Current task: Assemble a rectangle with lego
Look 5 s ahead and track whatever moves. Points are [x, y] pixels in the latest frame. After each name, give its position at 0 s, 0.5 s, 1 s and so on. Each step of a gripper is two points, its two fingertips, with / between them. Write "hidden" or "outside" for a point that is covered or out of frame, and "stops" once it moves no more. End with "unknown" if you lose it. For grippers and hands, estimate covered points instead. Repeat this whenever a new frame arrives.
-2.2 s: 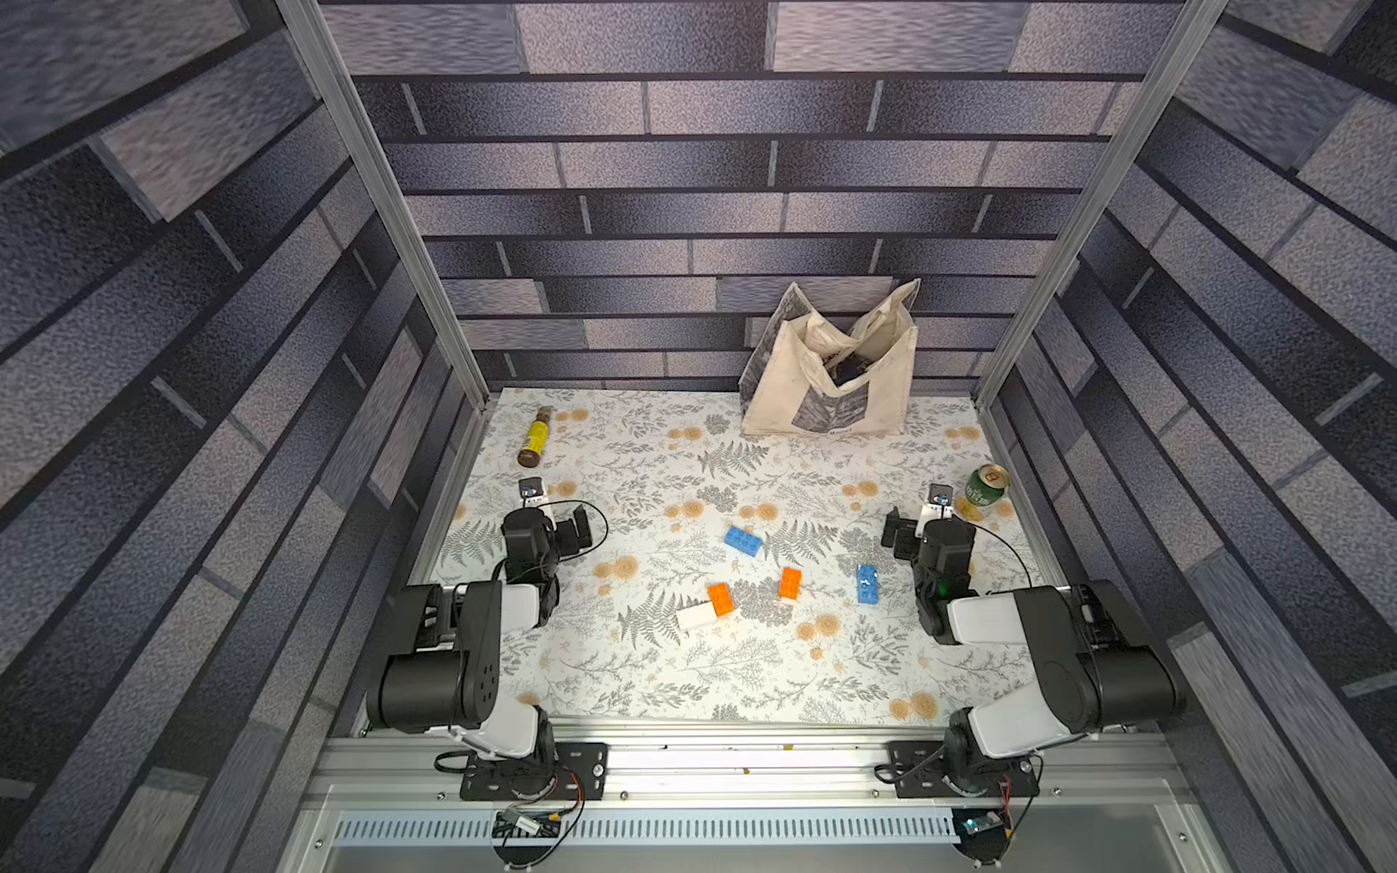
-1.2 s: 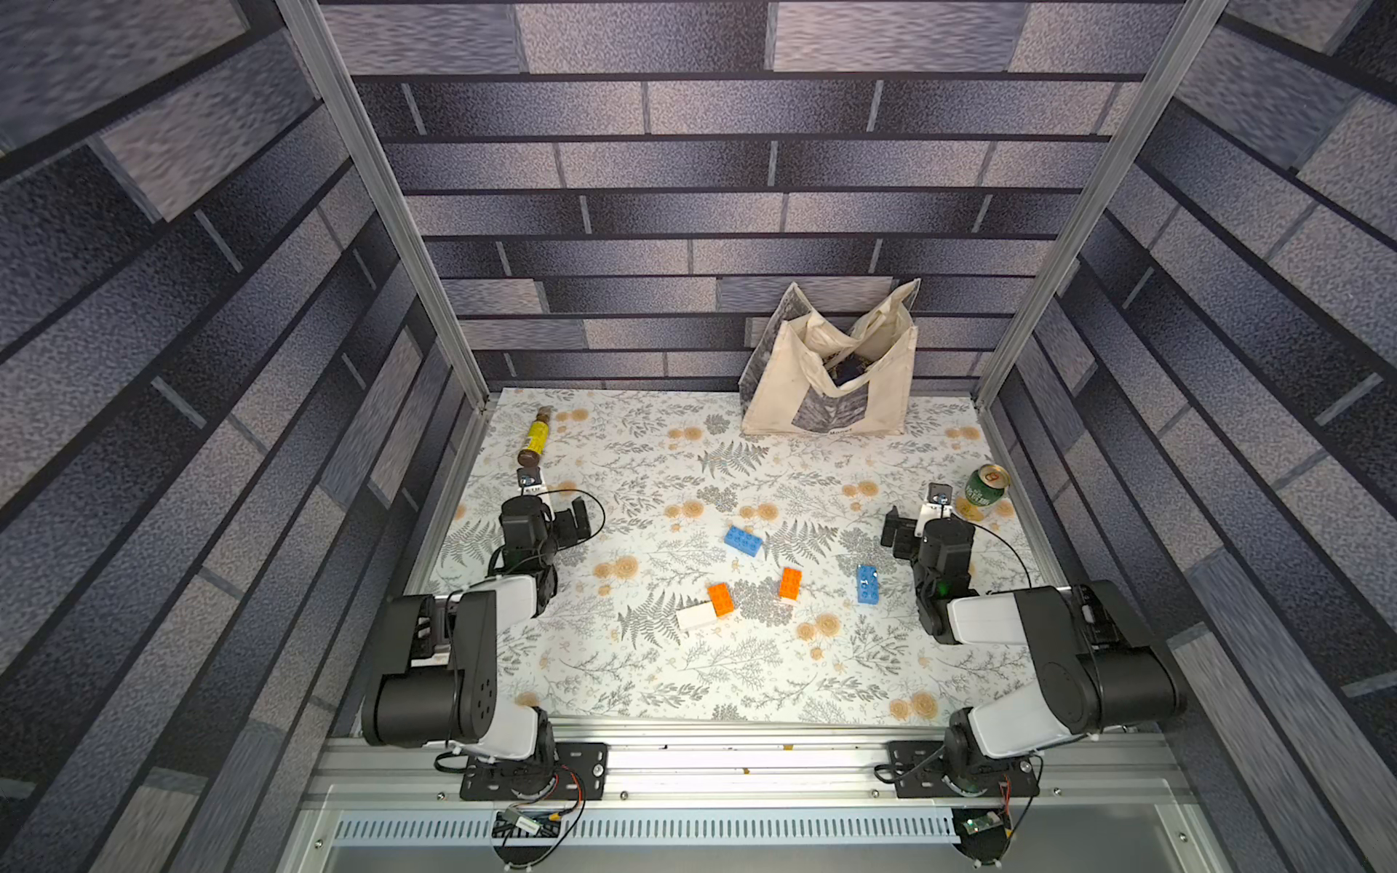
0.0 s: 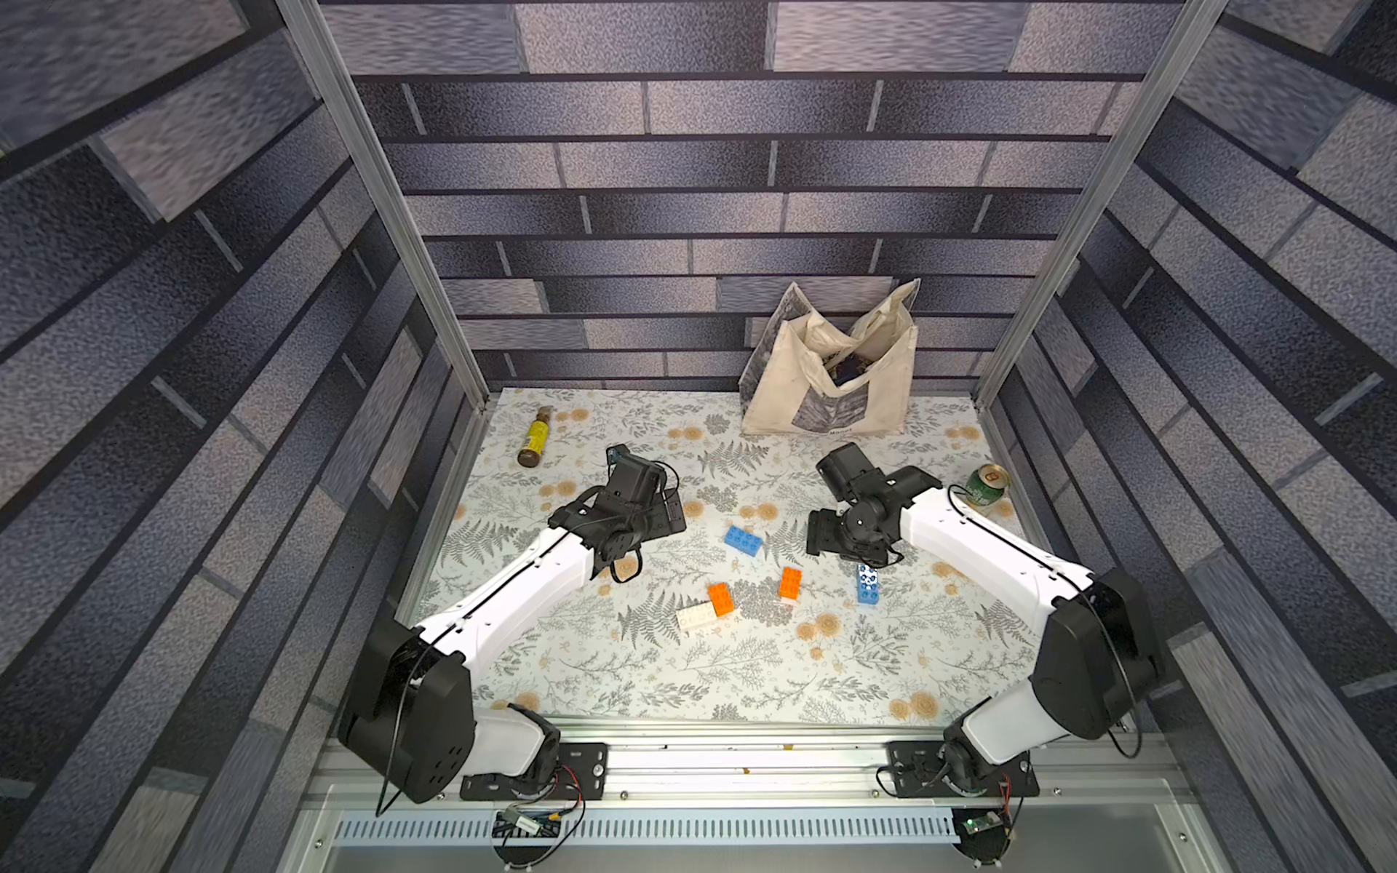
robot's left gripper: [623, 522]/[676, 509] [619, 523]/[672, 509] [616, 535]/[669, 519] [618, 536]/[670, 520] [655, 569]/[700, 565] [632, 566]/[682, 555] [597, 550]/[646, 528] [585, 557]/[634, 531] stops
robot's right gripper: [810, 547]/[854, 555] [777, 564]/[820, 572] [778, 579]/[808, 584] [780, 581]/[797, 583] [797, 594]/[814, 593] [784, 582]/[817, 583] [736, 566]/[763, 566] [709, 595]/[735, 591] stops

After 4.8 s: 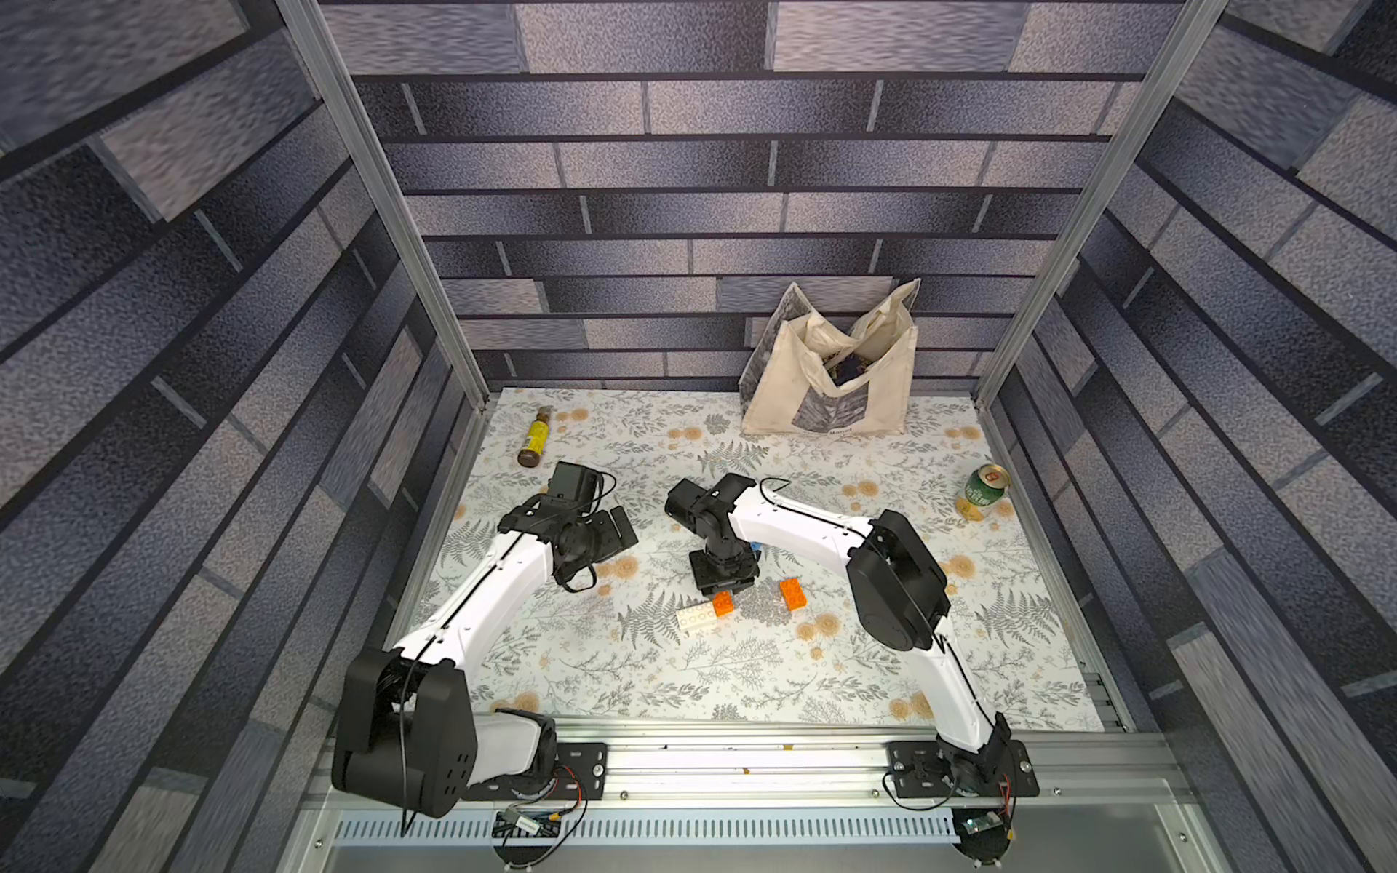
orange lego brick: [720, 598] [720, 598] [739, 603] [774, 615] [804, 638] [805, 632] [802, 626] [799, 621] stops
robot's left gripper: [581, 563]/[629, 536] [581, 563]/[629, 536] [580, 563]/[628, 535] [590, 556]/[639, 531] [607, 544]/[656, 521] stops
robot's right gripper: [711, 596]/[733, 591] [709, 598]/[733, 592] [715, 598]/[731, 594] [771, 611]/[789, 606] [793, 633]/[811, 629] [796, 628]/[813, 625] [793, 622]/[811, 619] [792, 617]/[809, 614] stops

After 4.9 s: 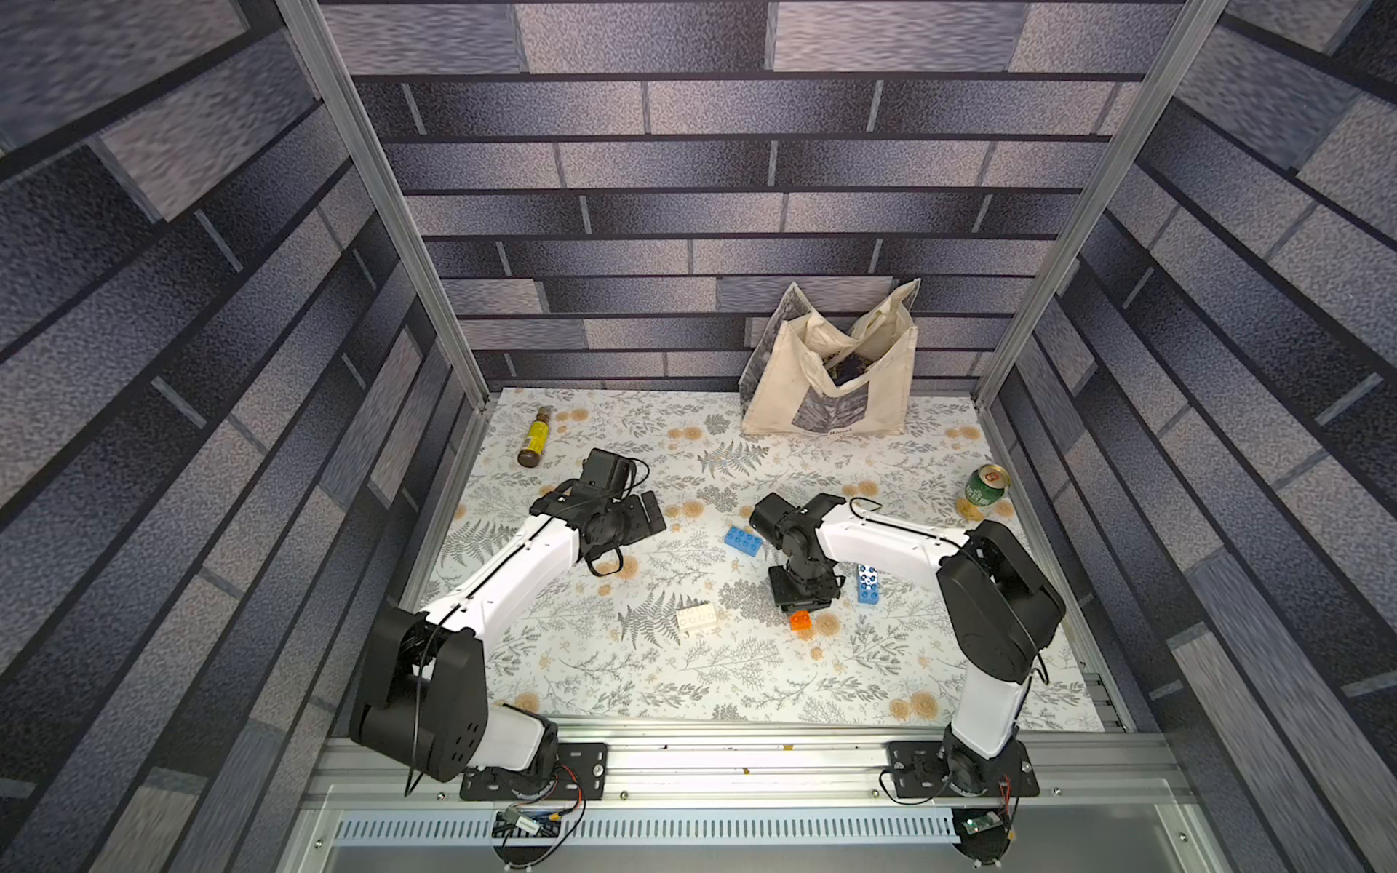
robot's left gripper: [610, 540]/[659, 519] [610, 540]/[659, 519] [610, 541]/[659, 519] [611, 541]/[660, 520] [611, 541]/[660, 520] [611, 539]/[660, 517] [591, 533]/[640, 509] [546, 546]/[596, 515] [542, 551]/[592, 519] stops
robot's right gripper: [789, 611]/[808, 609] [783, 613]/[817, 608] [781, 611]/[810, 608] [784, 612]/[808, 611] [785, 612]/[806, 612] [776, 609]/[812, 608] [737, 577]/[783, 578] [669, 610]/[725, 604] [674, 620]/[725, 611] stops

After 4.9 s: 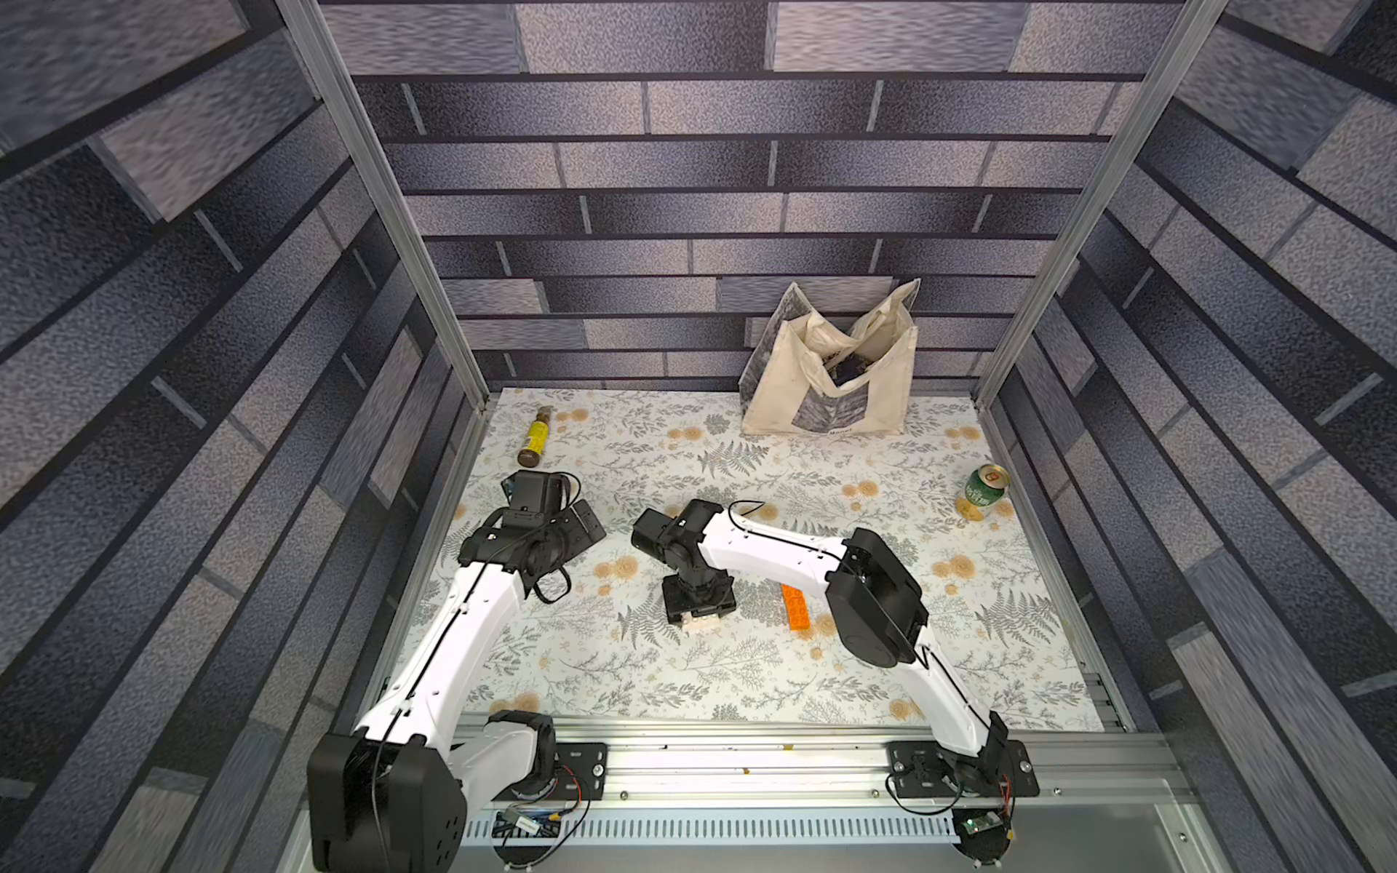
white lego brick: [701, 620] [763, 593] [824, 573] [876, 577] [886, 572] [888, 574] [881, 590] [879, 622] [872, 634] [862, 636] [853, 637]
robot's left gripper: [543, 557]/[592, 525] [555, 551]/[603, 519] [649, 526]/[699, 515] [742, 561]/[752, 563] [770, 574]/[771, 574] [781, 595]/[782, 595] [761, 588]/[767, 590] [684, 516]/[722, 511] [636, 490]/[688, 474] [609, 481]/[660, 461] [594, 496]/[644, 473]
robot's right gripper: [682, 622]/[717, 615] [704, 607]/[740, 600] [802, 574]/[840, 575] [859, 570]/[899, 577] [861, 567]/[901, 575] [864, 566]/[904, 574] [854, 578]/[894, 585] [854, 635]/[893, 643] [829, 637]/[874, 645] [796, 574]/[837, 579] [772, 573]/[811, 572]

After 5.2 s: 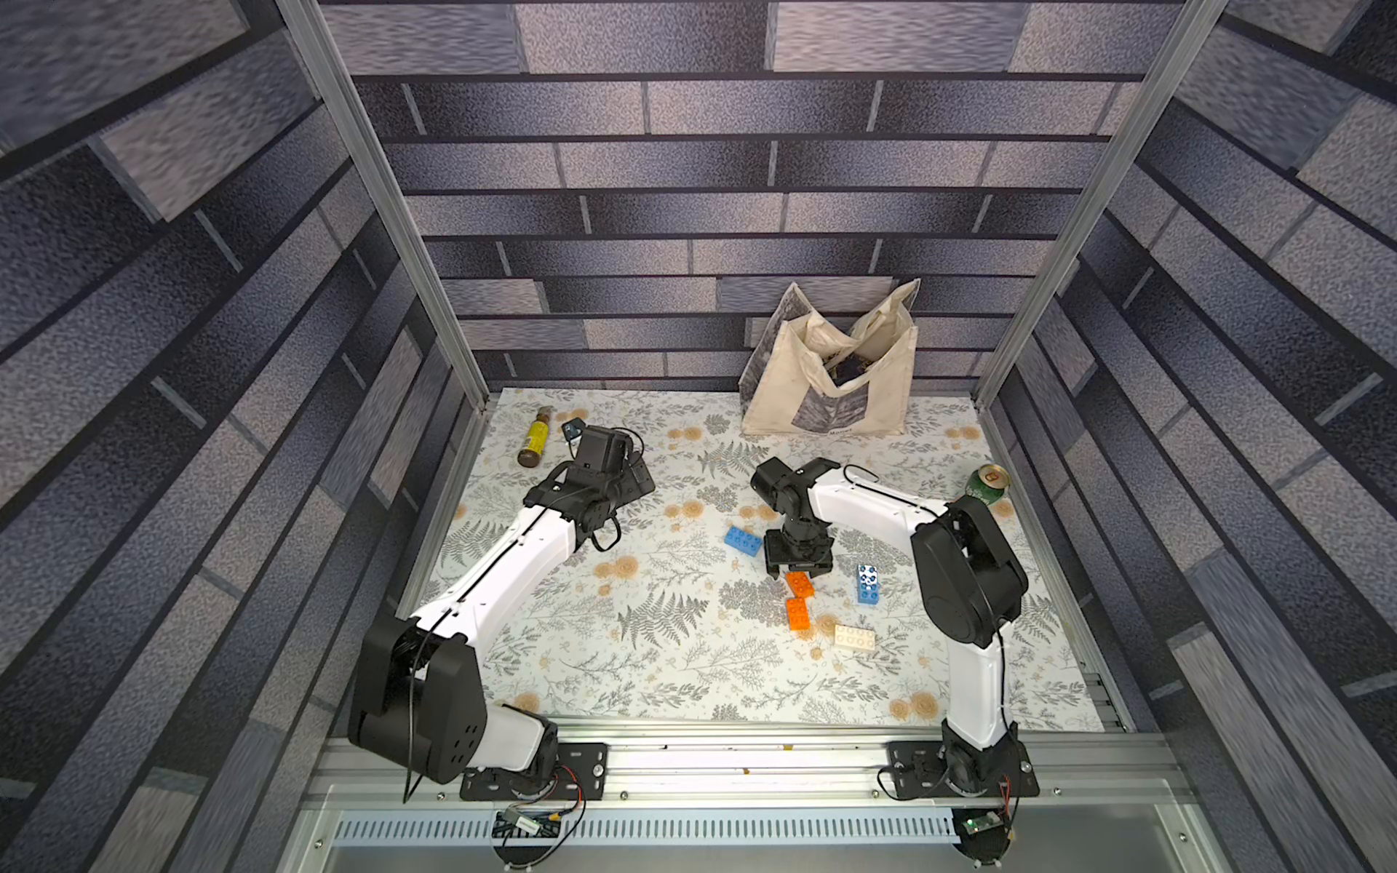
robot's right gripper: [775, 577]/[808, 576] [782, 580]/[800, 580] [781, 581]/[799, 581] [783, 586]/[802, 585] [777, 592]/[814, 591] [778, 600]/[810, 600] [784, 607]/[809, 607] [784, 607]/[806, 607] [776, 603]/[812, 603] [810, 602]/[860, 611] [828, 637]/[883, 651]

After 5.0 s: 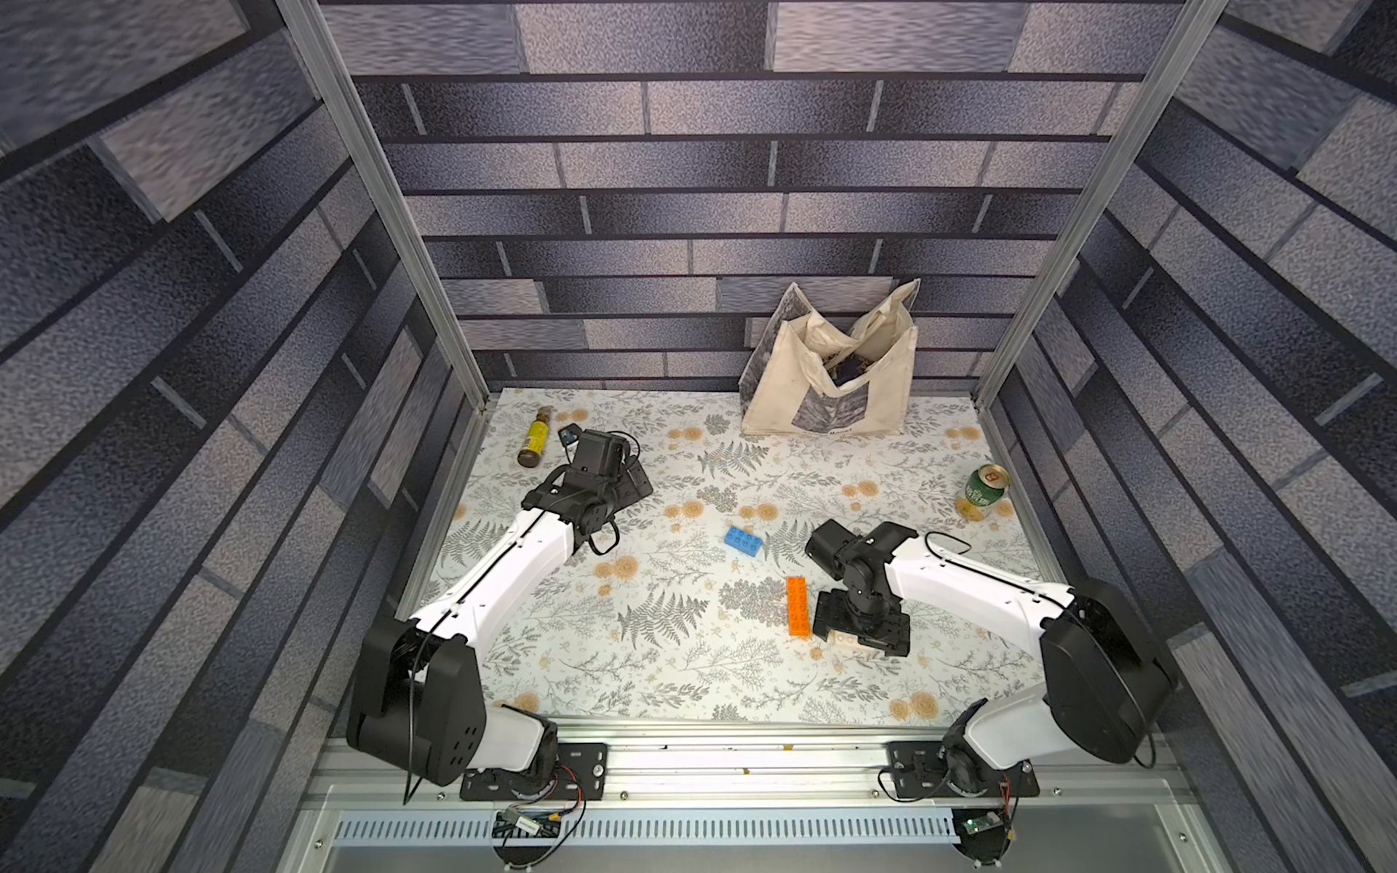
white lego brick: [853, 637] [853, 637] [853, 637] [852, 632] [838, 596] [821, 584] [809, 595] [803, 598] stops
robot's right gripper: [828, 637]/[884, 652] [827, 636]/[876, 648] [831, 636]/[874, 646] [832, 637]/[870, 644] [821, 606]/[859, 611] [790, 590]/[827, 592] [783, 599]/[820, 599] stops

